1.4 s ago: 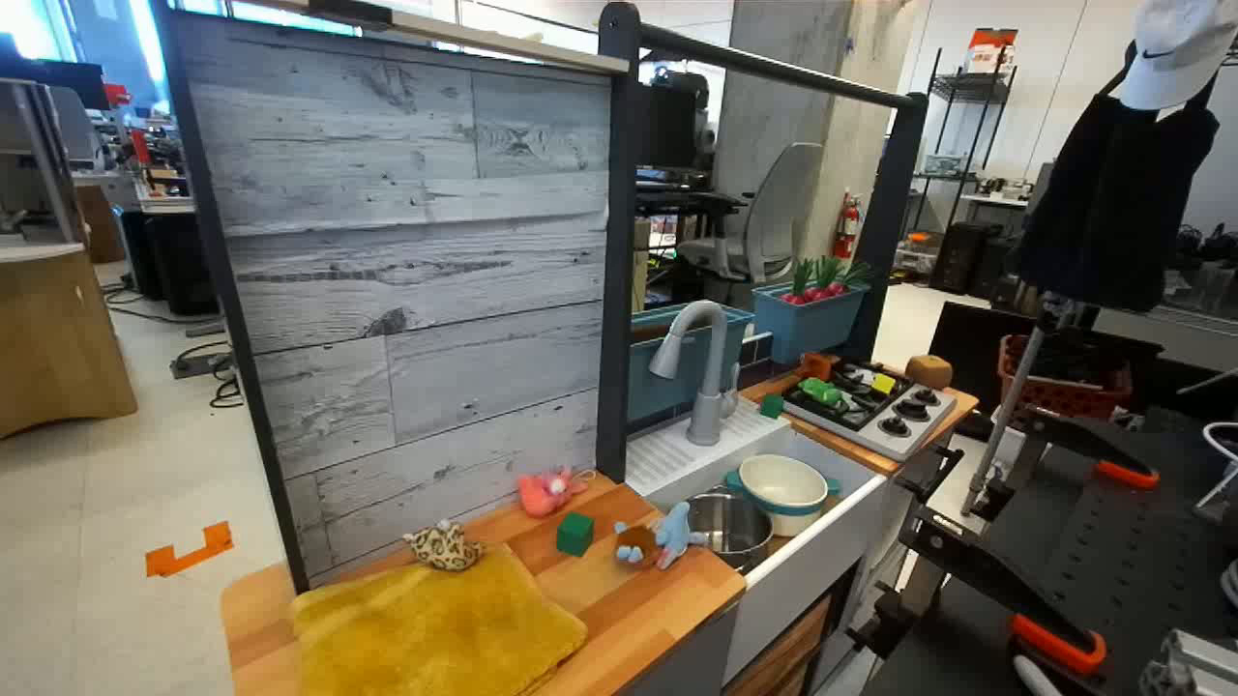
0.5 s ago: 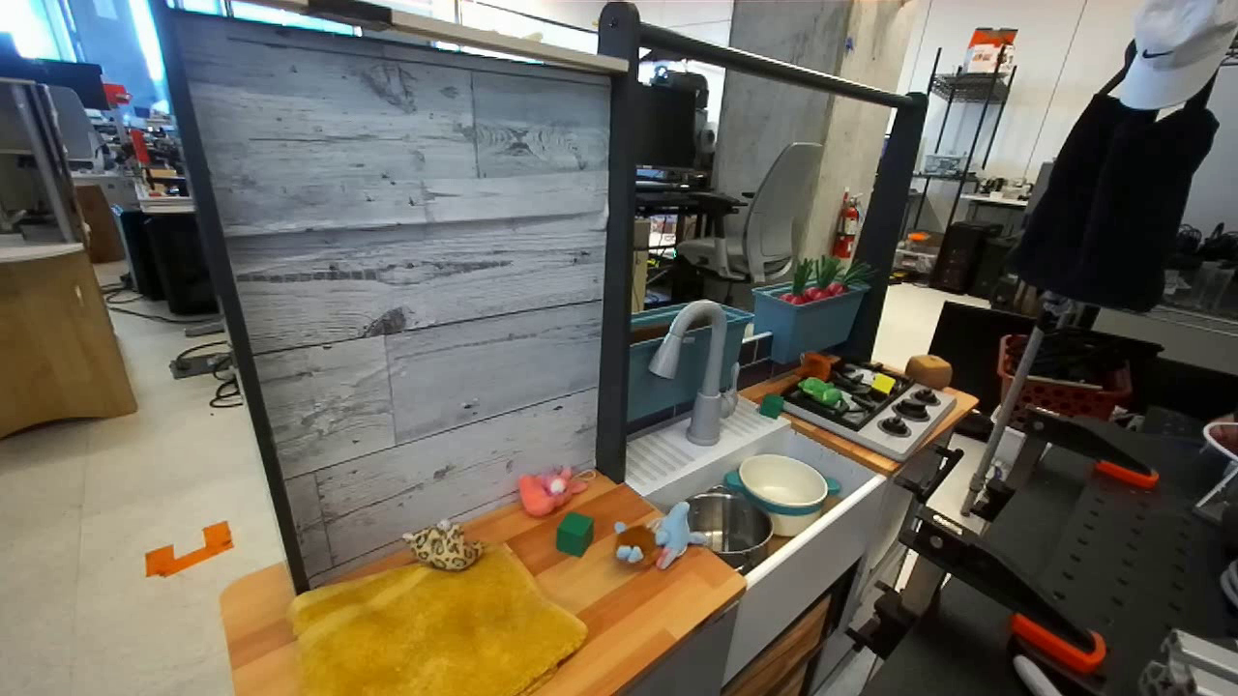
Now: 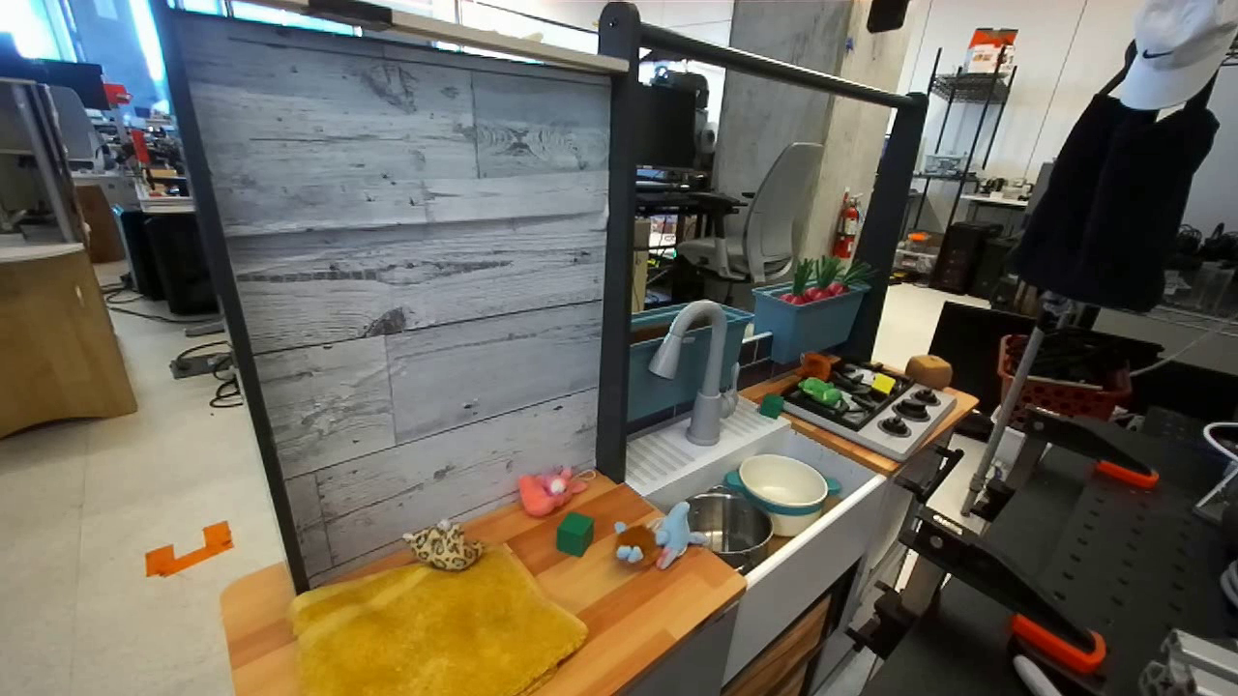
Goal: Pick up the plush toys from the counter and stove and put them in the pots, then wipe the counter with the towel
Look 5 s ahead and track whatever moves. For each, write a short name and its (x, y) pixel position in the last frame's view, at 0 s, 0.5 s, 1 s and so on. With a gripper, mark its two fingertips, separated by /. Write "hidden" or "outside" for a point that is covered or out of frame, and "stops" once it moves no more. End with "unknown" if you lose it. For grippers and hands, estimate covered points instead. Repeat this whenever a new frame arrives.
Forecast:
blue and brown plush elephant: (656, 537) (656, 537) (656, 537) (656, 537) (656, 537) (657, 534) (676, 527) (700, 519) (722, 530) stops
gripper: (883, 27)/outside (748, 186)/(678, 163) (699, 310)/(626, 312) (706, 351)/(632, 358) (726, 493)/(659, 522) (681, 516)/(639, 536) (661, 515)/(649, 519) (720, 487)/(709, 490) (742, 475)/(714, 482) (681, 454)/(617, 463) (662, 466)/(589, 477)

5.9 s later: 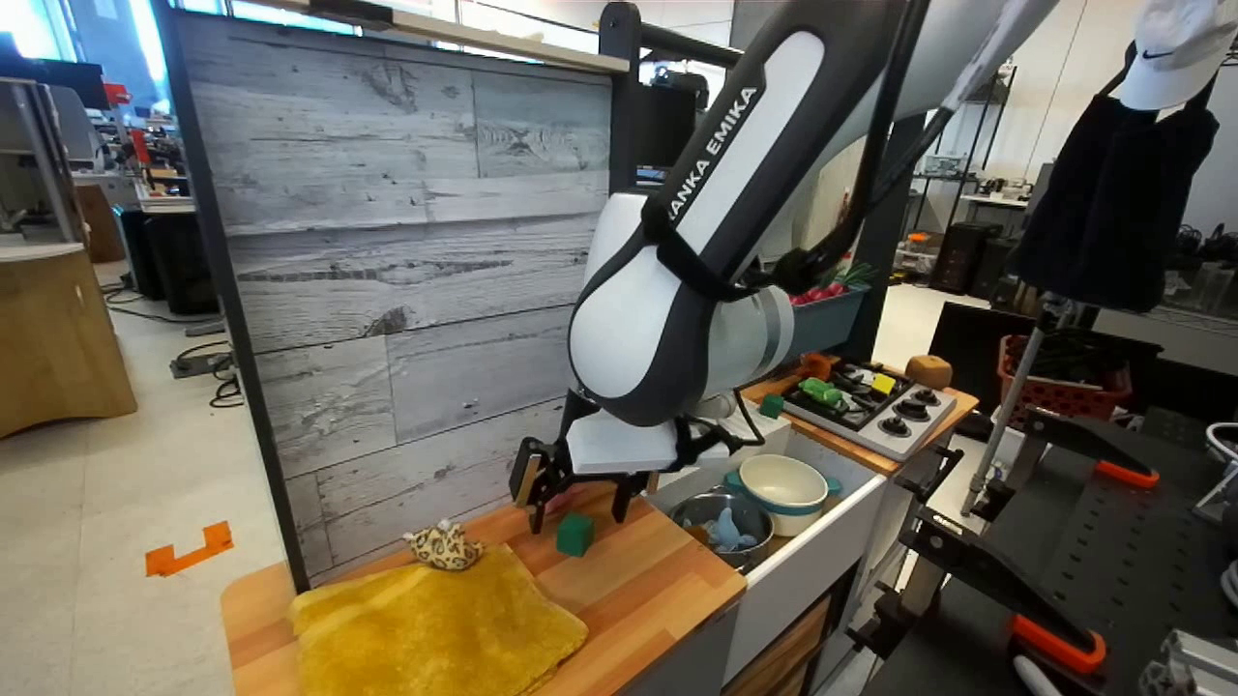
green cube: (575, 534) (582, 532) (653, 501) (723, 470) hidden hidden hidden hidden hidden hidden hidden
pink plush toy: (549, 491) (549, 491) (549, 491) (549, 491) (549, 491) (549, 491) (549, 491) hidden (613, 508) (761, 468) (805, 452)
gripper: (615, 517)/(540, 527) (607, 522)/(559, 530) (631, 519)/(598, 523) (738, 468)/(709, 471) (726, 473)/(663, 475) (634, 462)/(558, 467) (582, 478)/(510, 498) (562, 493)/(519, 510) (613, 512)/(593, 520) (771, 478)/(754, 483) (844, 428)/(815, 428)

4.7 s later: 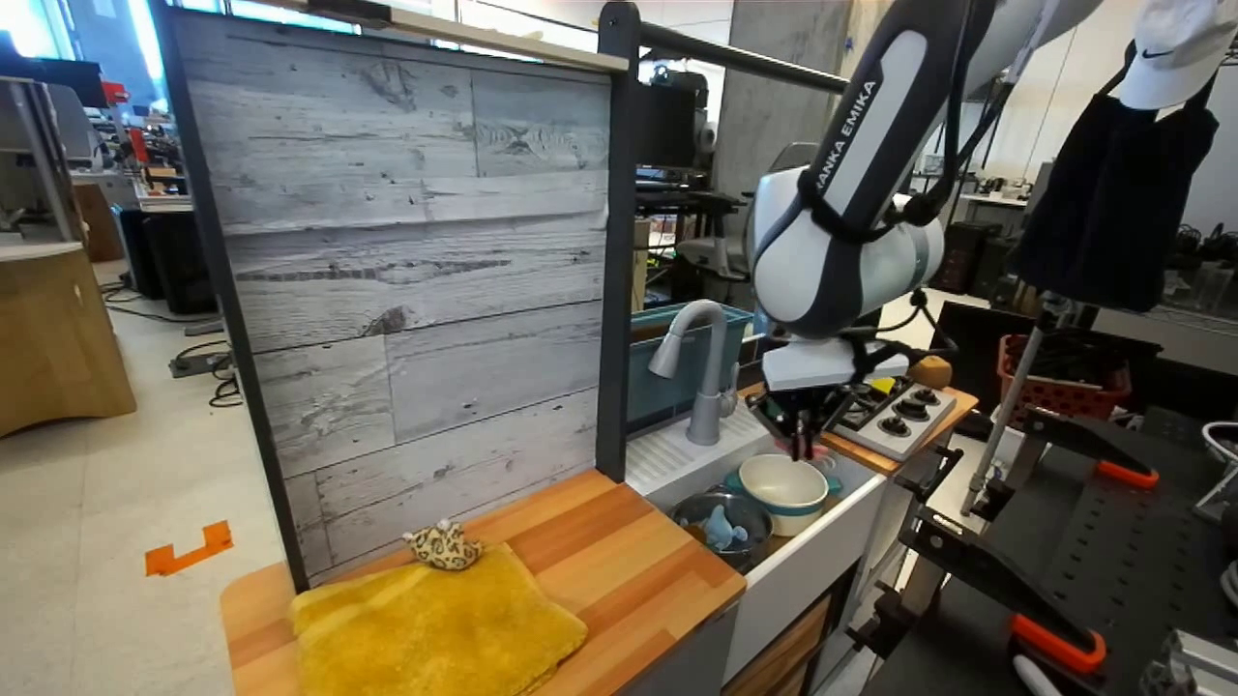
pink plush toy: (811, 454) (801, 453) (778, 497) stops
leopard-print plush toy: (443, 547) (443, 547) (443, 547) (443, 547) (443, 547) (443, 547) (447, 547) (455, 547) (503, 528) (632, 461) (756, 414)
yellow towel: (435, 630) (435, 630) (435, 630) (435, 630) (435, 630) (435, 630) (435, 630) (437, 630) (468, 621) stops
gripper: (810, 455)/(794, 458) (834, 421)/(796, 420) (809, 418)/(749, 415) (736, 462)/(675, 469) (646, 474)/(575, 488) (559, 472)/(482, 483) (480, 503)/(400, 519) (461, 540)/(423, 549) (503, 523)/(480, 526) (622, 465)/(602, 465) (776, 412)/(759, 413)

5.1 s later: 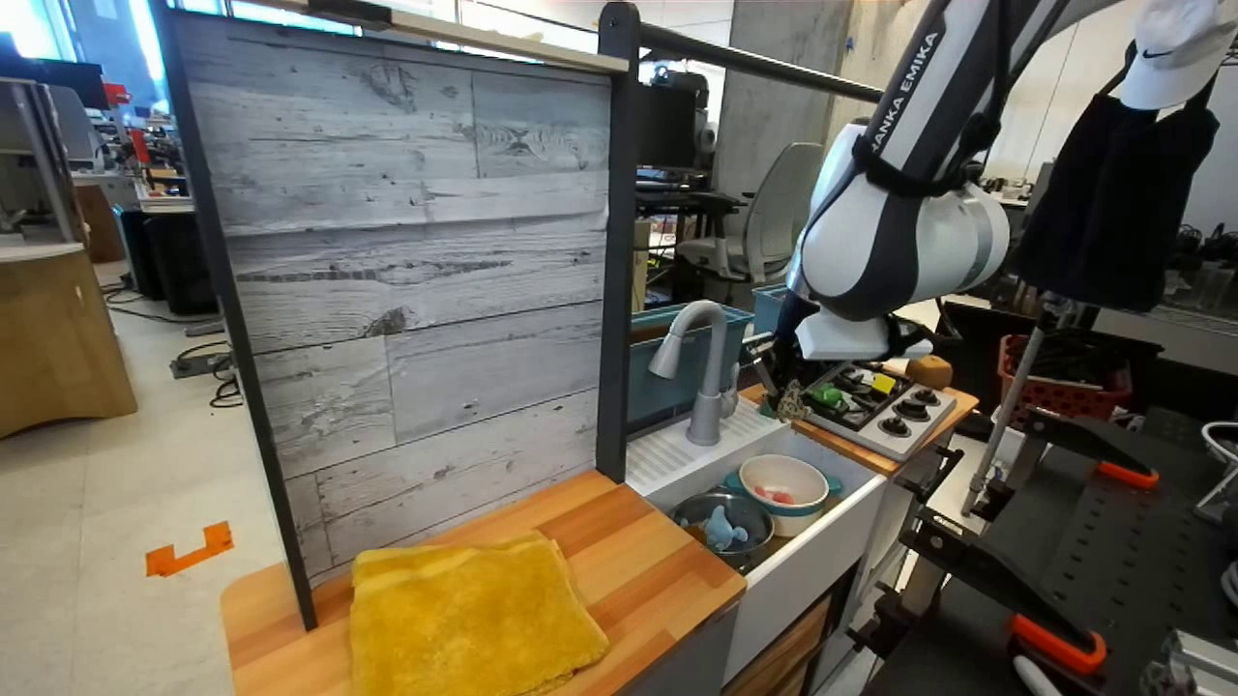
leopard-print plush toy: (789, 402) (762, 477) stops
gripper: (788, 406)/(771, 407) (799, 384)/(758, 385) (834, 356)/(779, 357) (815, 371)/(763, 370) (790, 387)/(740, 383) (792, 387)/(742, 382) (783, 389)/(734, 375) (786, 376)/(739, 355) (817, 377)/(767, 362) (799, 395)/(754, 381) (799, 401)/(756, 388)

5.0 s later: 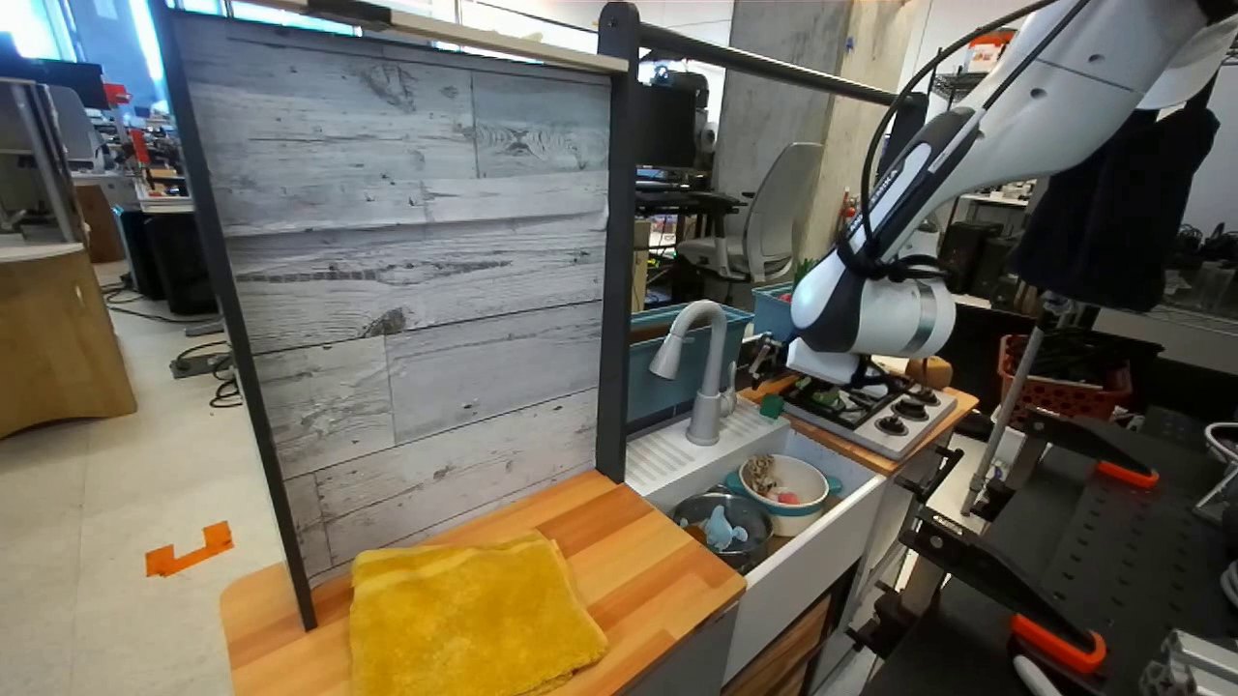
green cube: (772, 406) (767, 406) (765, 411) (767, 436) (778, 452) (796, 454) (795, 491) stops
gripper: (799, 401)/(756, 388) (777, 406)/(755, 400) (776, 409)/(752, 405) (773, 441)/(747, 442) (789, 447)/(762, 451) (811, 428)/(775, 432) (849, 370)/(793, 373) (833, 323)/(781, 316) (822, 352)/(771, 344) (826, 365)/(785, 359) (825, 361)/(802, 359)

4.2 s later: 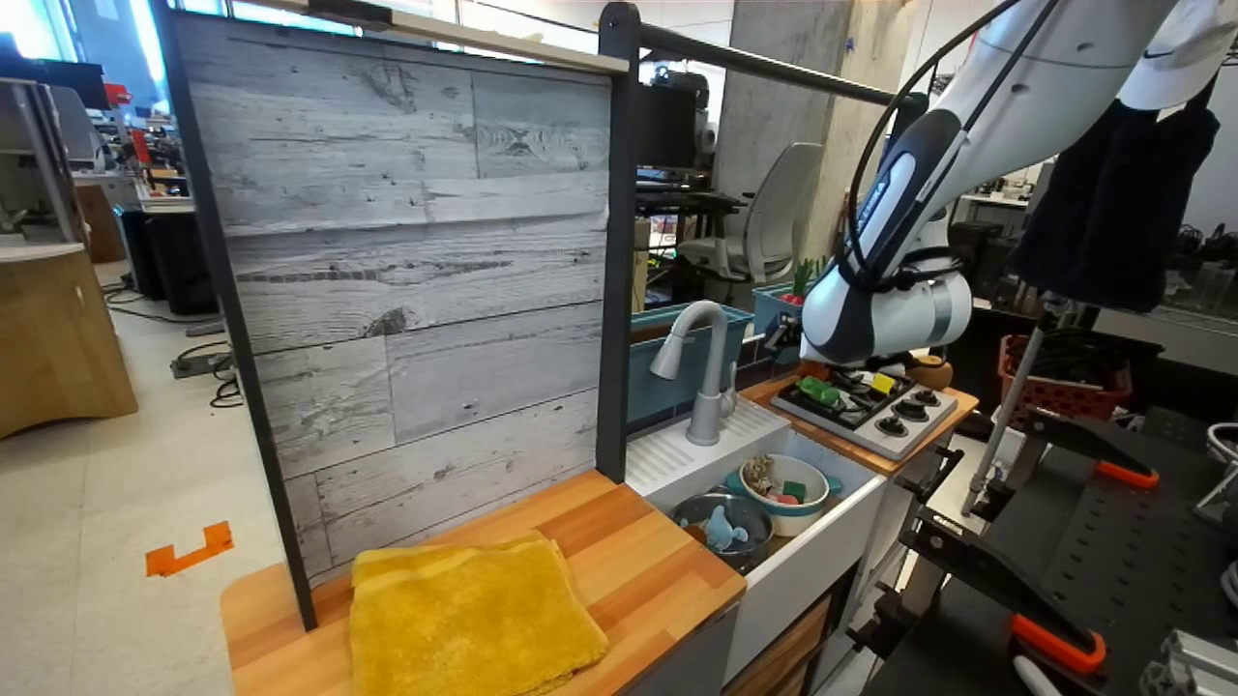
orange plush toy: (814, 367) (809, 371) (803, 374) (792, 385) (759, 425) (726, 466) (725, 525) stops
gripper: (825, 364)/(775, 357) (829, 362)/(791, 358) (824, 362)/(811, 362) (769, 376)/(759, 377) (719, 418)/(708, 420) (738, 445)/(724, 448) (766, 419)/(725, 428) (840, 353)/(794, 356) (837, 365)/(801, 365) (844, 381)/(791, 380) (816, 391)/(786, 391)

